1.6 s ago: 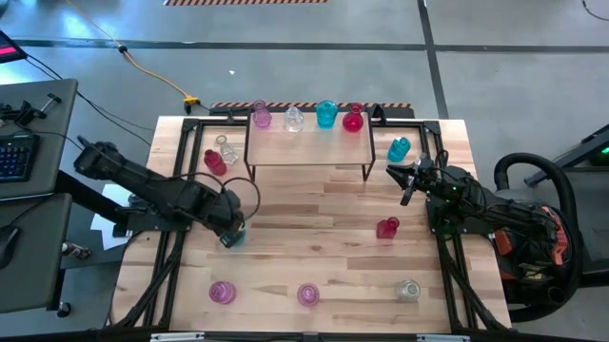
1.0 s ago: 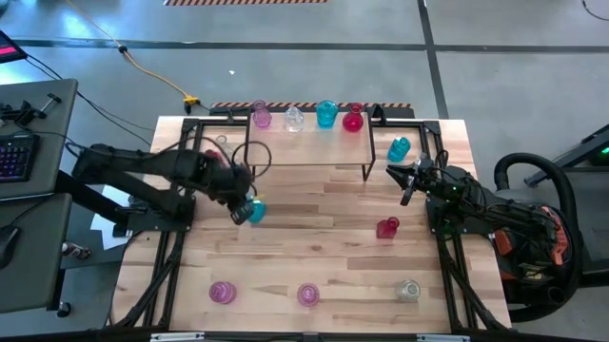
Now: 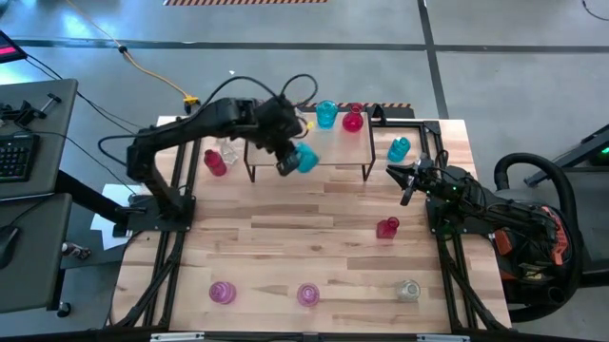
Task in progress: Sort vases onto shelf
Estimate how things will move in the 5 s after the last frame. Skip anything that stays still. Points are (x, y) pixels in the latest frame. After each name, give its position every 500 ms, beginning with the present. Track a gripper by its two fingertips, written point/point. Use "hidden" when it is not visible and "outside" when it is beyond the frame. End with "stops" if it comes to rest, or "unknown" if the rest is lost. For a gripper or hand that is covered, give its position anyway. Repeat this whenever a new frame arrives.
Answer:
teal square glass vase: (304, 157) (315, 145) (325, 134) stops
robot's left gripper: (295, 149)/(296, 150) (314, 130)/(315, 131) (317, 123)/(318, 125) (317, 125)/(318, 126) (321, 117)/(322, 118) stops

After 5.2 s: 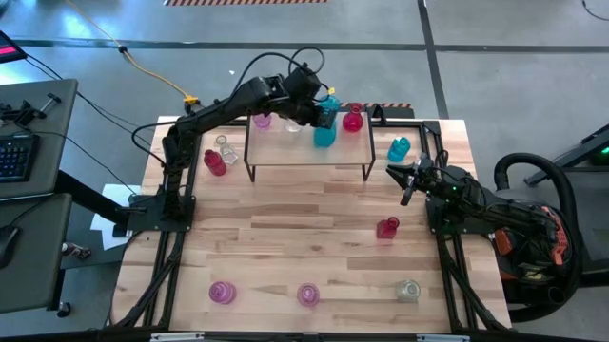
robot's left gripper: (320, 119)/(324, 120) (319, 118)/(323, 119) (321, 117)/(325, 118) (322, 120)/(326, 121) (323, 117)/(327, 118) (325, 114)/(329, 114) (325, 114)/(329, 114) (322, 114)/(327, 115) (323, 112)/(327, 113) (323, 111)/(329, 112) (319, 106)/(327, 107)

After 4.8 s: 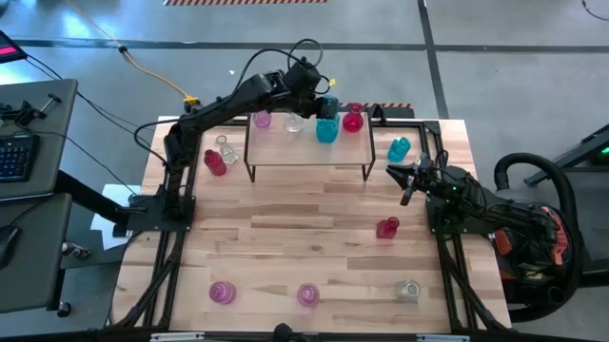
robot's left gripper: (321, 110)/(329, 111) (308, 102)/(316, 104) (256, 113)/(264, 118) (229, 125)/(237, 129) (221, 141)/(230, 143) (221, 139)/(229, 141) (223, 142)/(230, 143) (223, 142)/(225, 142) (223, 142)/(223, 142) (220, 138)/(220, 139) (211, 130)/(212, 130)

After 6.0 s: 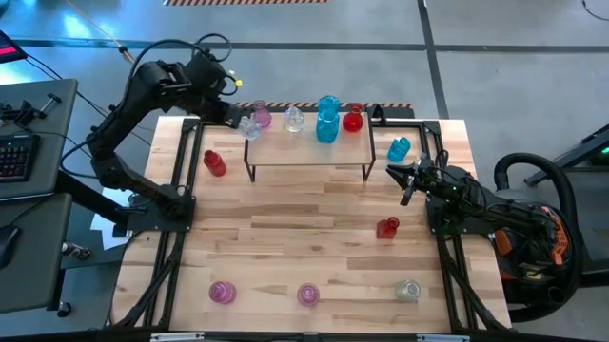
clear glass vase: (245, 126) (275, 131) (289, 136) (293, 139) (292, 136) stops
robot's left gripper: (228, 117)/(228, 117) (257, 120)/(258, 120) (272, 125)/(272, 125) (275, 126)/(276, 126) (275, 123)/(276, 123) (275, 122)/(276, 122) (277, 123)/(277, 123) (278, 121)/(280, 122) (283, 119)/(285, 120) (288, 121)/(290, 122) (287, 123)/(289, 124)

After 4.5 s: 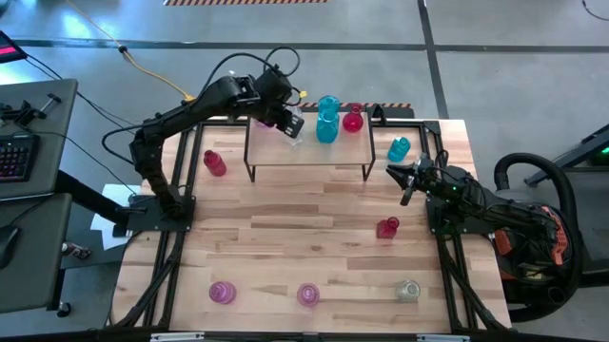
robot's left gripper: (288, 121)/(290, 122) (287, 123)/(289, 124) (288, 121)/(291, 122) (289, 120)/(293, 122) (283, 115)/(287, 117) (273, 127)/(276, 129) (280, 127)/(284, 129) (283, 124)/(287, 126) (282, 122)/(286, 124) (271, 134)/(275, 136) (250, 163)/(253, 167)

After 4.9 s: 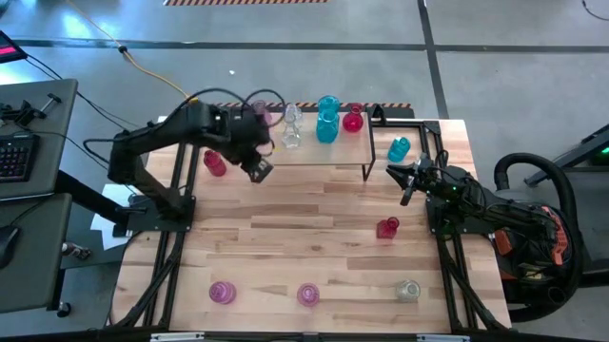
pink ribbed glass vase: (223, 293) (223, 293) (223, 293) (223, 293) (223, 293) (222, 292) (220, 290) (226, 278) (237, 248) (242, 215) (245, 183)
robot's left gripper: (253, 158)/(256, 162) (226, 191)/(228, 195) (216, 239)/(218, 243) (211, 274)/(212, 277) (215, 284)/(217, 288) (212, 286)/(214, 290) (211, 284)/(211, 284) (217, 273)/(217, 274) (228, 240)/(228, 241) (231, 207)/(232, 207) (232, 177)/(232, 178)

